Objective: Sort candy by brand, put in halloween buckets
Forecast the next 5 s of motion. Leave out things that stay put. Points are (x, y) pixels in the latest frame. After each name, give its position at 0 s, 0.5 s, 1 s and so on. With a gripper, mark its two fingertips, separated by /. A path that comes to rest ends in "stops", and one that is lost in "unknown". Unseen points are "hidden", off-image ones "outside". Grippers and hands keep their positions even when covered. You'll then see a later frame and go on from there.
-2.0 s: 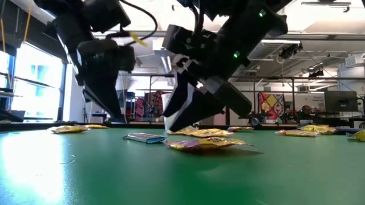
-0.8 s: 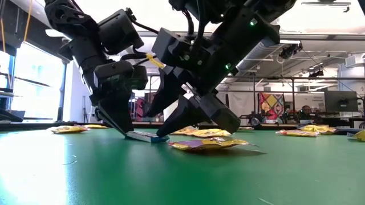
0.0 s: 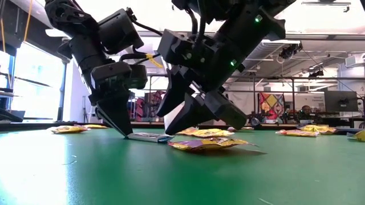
blue and silver candy bar: (149, 137) (147, 137) (147, 137) (147, 137) (148, 137) (146, 133) (146, 128) (146, 122) (179, 93) (273, 53) (354, 35)
robot's left gripper: (125, 142)/(125, 142) (118, 139)/(118, 138) (121, 138)/(121, 137) (125, 139)/(125, 139) (125, 140)/(125, 140) (126, 140)/(126, 139) (123, 141)/(124, 141) (125, 140)/(125, 140) (140, 111)/(140, 110) (146, 90)/(147, 88) (146, 91)/(147, 89)
robot's right gripper: (167, 132)/(160, 116) (168, 134)/(162, 121) (170, 138)/(164, 126) (168, 132)/(157, 114) (178, 138)/(163, 120) (165, 142)/(150, 122) (159, 135)/(148, 116) (151, 119)/(150, 118) (179, 91)/(179, 90) (260, 40)/(259, 40) outside

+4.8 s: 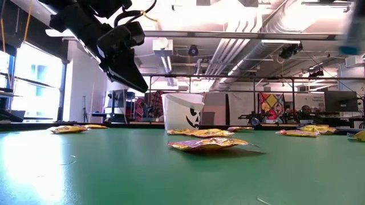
yellow candy packet: (68, 129) (68, 129) (68, 129) (68, 129) (68, 129) (68, 129) (68, 129) (68, 129) (72, 127) (102, 115) (152, 93)
robot's left gripper: (146, 91)/(147, 89) (146, 91)/(147, 89) (147, 91)/(147, 89) (147, 90)/(147, 89) (147, 90)/(147, 89) (144, 92)/(144, 91) (116, 109)/(116, 109) (81, 117)/(84, 120) (74, 130)/(76, 134) (110, 109)/(110, 109) (169, 70)/(169, 70)
robot's right gripper: (356, 17)/(355, 17) outside outside outside outside (338, 42)/(338, 42) (250, 60)/(250, 60) (242, 58)/(242, 58) stops

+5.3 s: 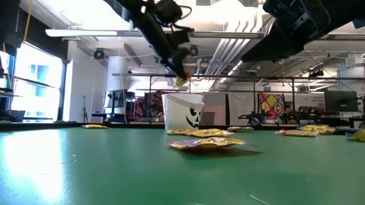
yellow candy packet: (182, 80) (189, 93) hidden hidden hidden hidden hidden hidden hidden hidden hidden
yellow candy packet: (240, 129) (240, 129) (240, 129) (240, 129) (237, 129) (236, 129) (236, 129) (236, 129) (221, 103) hidden hidden
robot's left gripper: (185, 76)/(185, 76) (189, 94)/(190, 94) (197, 80)/(201, 80) (189, 58)/(192, 56) (173, 58)/(174, 54) (167, 61)/(168, 58) (166, 60)/(167, 57) stops
robot's right gripper: (242, 59)/(242, 59) (243, 66)/(243, 66) (241, 96)/(244, 95) (239, 123)/(243, 120) (237, 135)/(238, 134) (227, 103)/(227, 103) (231, 117)/(236, 116) (235, 134)/(240, 133) (229, 115)/(230, 115) (191, 85)/(191, 85) (181, 100)/(182, 100)

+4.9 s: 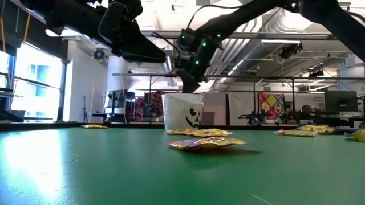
yellow candy packet: (210, 133) (210, 133) (210, 133) (210, 133) (209, 133) (205, 132) (201, 112) (188, 71) (190, 95) hidden hidden
robot's left gripper: (166, 60)/(165, 56) (165, 61)/(165, 57) (165, 61)/(164, 58) (165, 61)/(165, 58) (165, 61)/(165, 58) (164, 62)/(164, 59) (162, 66)/(163, 63) (160, 70)/(162, 67) (159, 72)/(160, 70) (157, 75)/(158, 73) (156, 77)/(157, 75)
robot's right gripper: (182, 99)/(182, 99) (184, 92)/(187, 92) (182, 76)/(182, 76) (200, 87)/(200, 87) (215, 119)/(220, 123) (207, 130)/(210, 133) (200, 103)/(200, 103) (187, 62)/(187, 62) (187, 88)/(187, 88) (196, 68)/(200, 71) (273, 89)/(276, 90)

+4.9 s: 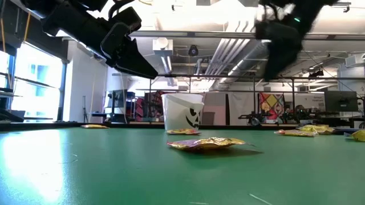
yellow candy packet: (298, 133) (296, 133) (293, 132) (266, 108) (208, 83) hidden hidden hidden hidden hidden hidden
robot's left gripper: (156, 77)/(157, 75) (156, 76)/(158, 74) (156, 76)/(157, 74) (156, 76)/(157, 74) (156, 77)/(157, 75) (152, 84)/(154, 82) (149, 90)/(153, 88) (131, 100)/(132, 100) (101, 116)/(102, 118) (94, 119)/(95, 125) (88, 121)/(89, 127)
robot's right gripper: (260, 77)/(262, 80) (283, 119)/(289, 119) (285, 136)/(291, 136) (268, 117)/(268, 117) (203, 76)/(203, 76) (183, 97)/(183, 97) (178, 99)/(183, 100) (195, 74)/(195, 75) (219, 73)/(219, 73) (223, 75)/(223, 75) (223, 74)/(223, 74)

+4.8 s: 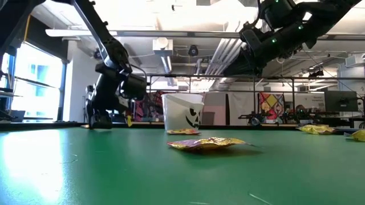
yellow candy packet: (95, 126) (95, 126) (95, 126) (106, 120) (133, 104) (160, 88) (186, 86) (185, 96) hidden hidden hidden
robot's left gripper: (90, 121)/(91, 127) (88, 122)/(89, 128) (89, 125)/(89, 128) (87, 123)/(87, 123) (103, 95)/(103, 95) (148, 63)/(148, 63) (179, 77)/(179, 77) (179, 85)/(180, 86) (187, 72)/(188, 73) (173, 104)/(173, 106) (169, 128)/(171, 133)
robot's right gripper: (223, 74)/(223, 74) (223, 74)/(223, 74) (222, 74)/(222, 74) (221, 71)/(221, 71) (221, 70)/(221, 70) (221, 67)/(221, 67) (223, 69)/(223, 69) (225, 73)/(225, 73) (225, 72)/(225, 72) (225, 64)/(225, 64) (225, 62)/(225, 62)

